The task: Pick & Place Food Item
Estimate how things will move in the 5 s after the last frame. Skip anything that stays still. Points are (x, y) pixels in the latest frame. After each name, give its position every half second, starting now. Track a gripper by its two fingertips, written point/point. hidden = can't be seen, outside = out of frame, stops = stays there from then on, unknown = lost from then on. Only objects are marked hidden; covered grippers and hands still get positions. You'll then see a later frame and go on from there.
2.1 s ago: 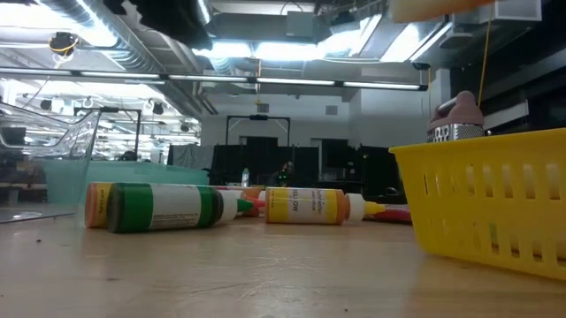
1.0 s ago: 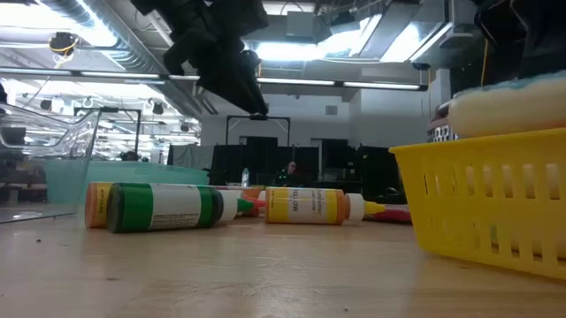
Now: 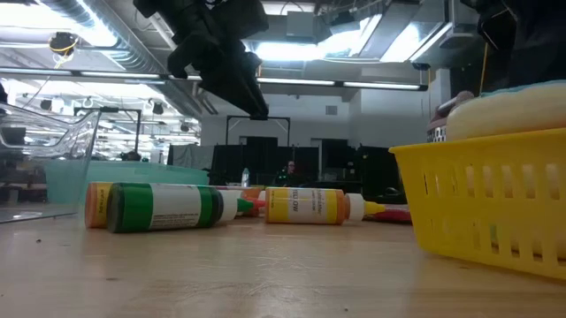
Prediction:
red snack packet: (394, 214) (394, 214) (394, 214) (394, 214) (394, 214) (394, 214) (394, 214) (394, 214) (394, 214) (393, 214) (381, 204)
robot's left gripper: (266, 113)/(260, 114) (276, 104)/(270, 106) (282, 70)/(278, 72) (258, 18)/(256, 10) (238, 80)/(235, 71) (234, 92)/(231, 86) (231, 101)/(227, 96) stops
robot's right gripper: (519, 108)/(554, 145) (531, 117)/outside (477, 21)/(500, 63) (404, 78)/(426, 86) (428, 195)/(451, 200) (439, 197)/(467, 205) (441, 198)/(472, 208) (426, 208)/(456, 225) (413, 203)/(441, 220) (393, 207)/(417, 224) (402, 215)/(403, 216)

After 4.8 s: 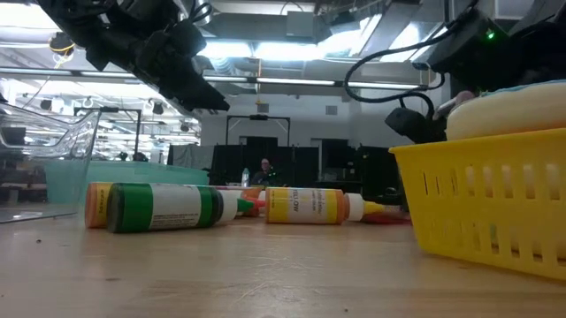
red snack packet: (391, 214) (365, 189) (334, 130) (317, 102) (310, 93) (305, 85) (304, 81) (294, 80) (239, 61) (213, 69) (198, 84)
yellow squeeze bottle: (318, 206) (302, 204) (297, 205) (293, 206) stops
robot's left gripper: (228, 106)/(224, 100) (235, 95)/(232, 91) (243, 73)/(242, 79) (245, 65)/(241, 85) (261, 71)/(257, 96) (277, 82)/(271, 107) (285, 69)/(282, 93) (272, 84)/(272, 85) (210, 77)/(210, 78) (189, 58)/(190, 59) (179, 133)/(179, 133)
robot's right gripper: (405, 217)/(411, 222) (378, 181)/(378, 181) (349, 96)/(349, 96) (347, 94)/(347, 94) (338, 82)/(338, 82) (335, 74)/(335, 74) (334, 73)/(334, 73) (333, 71)/(334, 74) (334, 67)/(343, 81) stops

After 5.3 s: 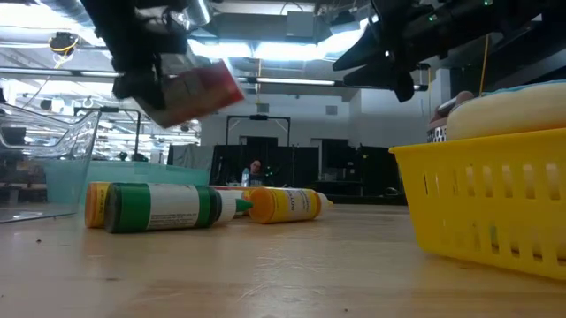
red snack packet: (188, 93) (144, 115) (131, 132) (128, 152) (126, 164) hidden hidden hidden hidden hidden hidden
robot's left gripper: (161, 106)/(161, 107) (114, 124)/(115, 124) (101, 138)/(101, 139) (103, 153)/(104, 154) (105, 149)/(114, 159) (120, 142)/(135, 155) (266, 89)/(280, 92) (266, 109)/(282, 107) (245, 146)/(254, 148) (250, 153)/(252, 155) (267, 177)/(269, 180)
robot's right gripper: (333, 71)/(340, 84) (332, 70)/(339, 84) (327, 48)/(330, 64) (330, 30)/(327, 49) (334, 42)/(331, 60) (333, 42)/(331, 59) (336, 49)/(333, 66) (337, 54)/(335, 69) stops

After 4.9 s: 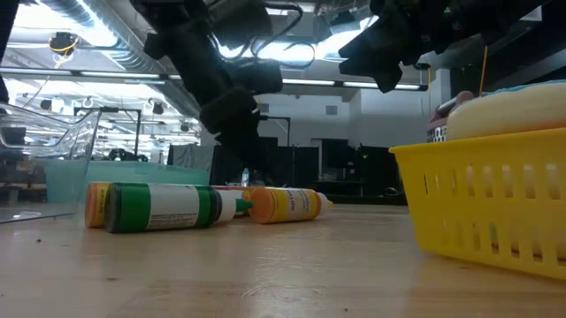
yellow squeeze bottle: (246, 199) (246, 199) (239, 199) (237, 198) (245, 196) (263, 176) (221, 112) (157, 42) (74, 44) (52, 106) (9, 154)
robot's left gripper: (269, 172)/(271, 174) (283, 184)/(284, 187) (274, 203)/(272, 208) (273, 204)/(271, 207) (284, 199)/(282, 202) (289, 175)/(291, 177) (260, 112)/(264, 108) (185, 20)/(184, 7) (108, 20)/(106, 6) (94, 80)/(90, 68) (85, 87)/(75, 66)

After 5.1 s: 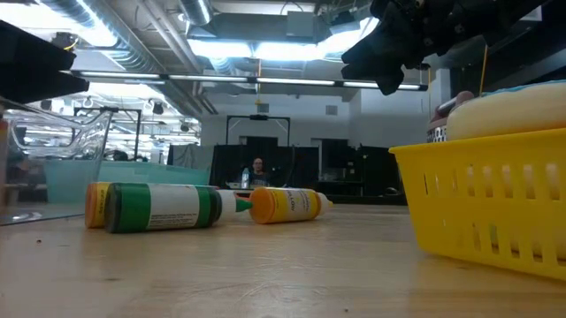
red-orange squeeze bottle: (210, 203) (210, 203) (210, 203) (210, 203) (210, 203) (210, 203) (210, 203) (211, 193) (207, 123) (165, 1) (108, 0)
robot's left gripper: (84, 84)/(75, 62) outside outside (247, 78)/(245, 73) (241, 165)/(235, 164) (238, 182)/(232, 182) (236, 206)/(230, 207) (238, 217)/(233, 219) (266, 121)/(267, 121) outside outside

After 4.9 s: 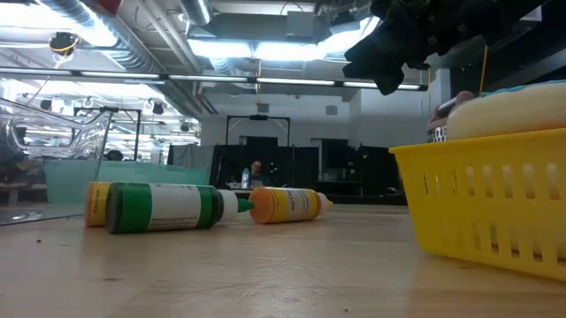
yellow squeeze bottle: hidden hidden (11, 146) (14, 149) (11, 177) (13, 195) (45, 196) (89, 196) (105, 197) stops
red-orange squeeze bottle: (108, 0) hidden hidden hidden hidden (30, 57) (49, 85) (82, 106) hidden hidden hidden
clear plastic bin: (35, 163) (42, 162) (49, 160) (54, 162) (56, 164) (56, 164) (66, 165) (83, 167) (89, 168) stops
robot's left gripper: outside outside outside outside outside outside (94, 68)/(92, 63) (118, 73)/(119, 70) (131, 63)/(134, 59) (112, 50)/(112, 41) (98, 42)/(94, 25)

